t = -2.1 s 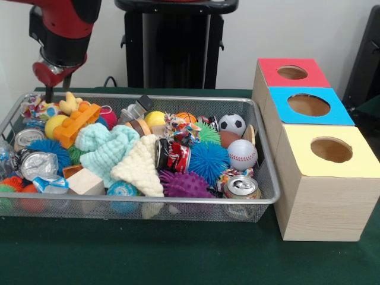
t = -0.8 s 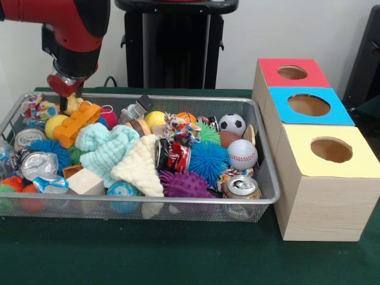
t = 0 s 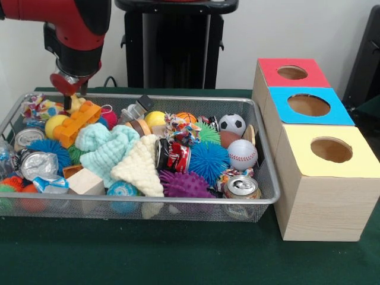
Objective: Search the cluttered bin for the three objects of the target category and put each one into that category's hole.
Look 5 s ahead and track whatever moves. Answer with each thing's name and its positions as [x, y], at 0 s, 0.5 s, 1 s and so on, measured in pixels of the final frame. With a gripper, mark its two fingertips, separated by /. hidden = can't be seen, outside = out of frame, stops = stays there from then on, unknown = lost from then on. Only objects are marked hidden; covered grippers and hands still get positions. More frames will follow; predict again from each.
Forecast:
gripper: [80, 98]/[69, 109] [96, 82]/[85, 94] [112, 69]/[101, 80] [111, 69]/[101, 80] [101, 74]/[92, 85] [96, 80]/[88, 91] [87, 87]/[79, 98] [83, 91]/[75, 103] [87, 98]/[79, 110] stops

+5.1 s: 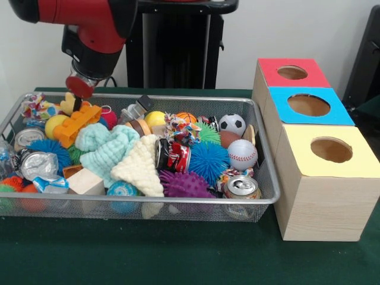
yellow plush duck: [73, 106] [74, 109] [75, 113] [74, 116] [74, 115] [74, 112] [74, 112] [74, 112] [74, 113] [75, 115] [73, 116]
gripper: [86, 100]/[78, 112] [85, 111]/[77, 122] [85, 119]/[76, 131] [84, 119]/[75, 131] [87, 117]/[77, 129] [91, 104]/[79, 116] [91, 86]/[79, 97] [91, 82]/[78, 93] [97, 90]/[86, 102] [97, 103]/[88, 115] [95, 104]/[86, 116]

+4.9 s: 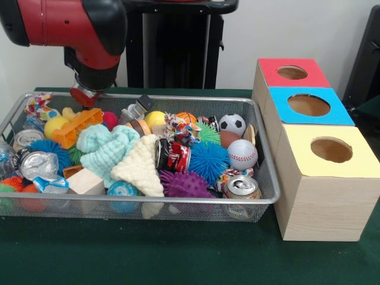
yellow plush duck: [74, 116] [71, 116] [69, 116] [67, 105] [75, 112] [75, 112] [75, 113] [79, 113] [79, 113] [76, 112] [75, 112]
gripper: [97, 104]/[87, 116] [94, 104]/[85, 116] [88, 102]/[78, 113] [74, 90]/[61, 101] [68, 87]/[55, 97] [70, 89]/[57, 99] [72, 108]/[59, 118] [80, 111]/[67, 121] [81, 110]/[68, 121] [88, 104]/[76, 115] [90, 105]/[79, 116]

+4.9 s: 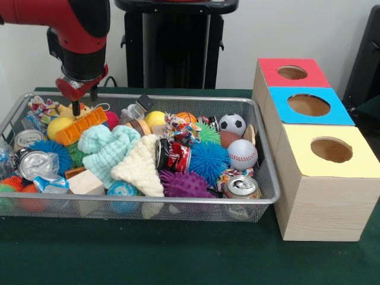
yellow plush duck: [75, 112] [75, 112] [74, 112] [74, 112] [74, 112] [83, 97] [103, 72] [133, 59] [186, 53] [257, 47] [309, 48]
gripper: [90, 104]/[79, 115] [88, 107]/[76, 118] [84, 106]/[72, 117] [75, 110]/[75, 110] [76, 110]/[76, 110] [83, 96]/[83, 96] [103, 63]/[103, 63] [135, 51]/[135, 51] [198, 45]/[198, 45] [262, 36]/[262, 36] [313, 41]/[313, 41]

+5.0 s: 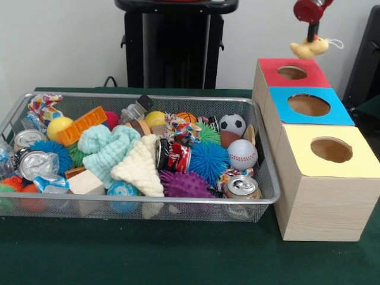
yellow plush duck: [309, 48] [314, 66] [314, 68] [309, 70] hidden hidden hidden hidden hidden hidden hidden
gripper: [314, 41]/[314, 41] [313, 66]/[313, 66] [312, 66]/[312, 66] [306, 68]/[306, 68] [270, 75]/[270, 75] [267, 75]/[267, 75] [259, 74]/[259, 74] [213, 65]/[213, 65] [197, 71]/[197, 71] [205, 85]/[205, 85] [184, 99]/[184, 99]

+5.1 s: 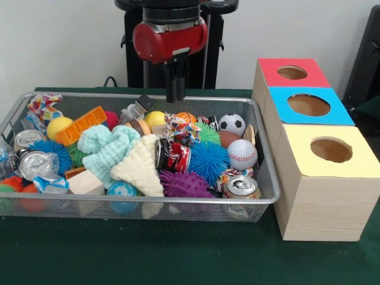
gripper: [174, 101]/[174, 101] [150, 100]/[150, 100] [144, 101]/[144, 101] [144, 101]/[144, 101] [134, 99]/[130, 100] [133, 96]/[110, 103] [120, 109]/[97, 116] [107, 127]/[87, 135] [106, 120]/[88, 130] [104, 124]/[86, 135] [102, 132]/[85, 142]

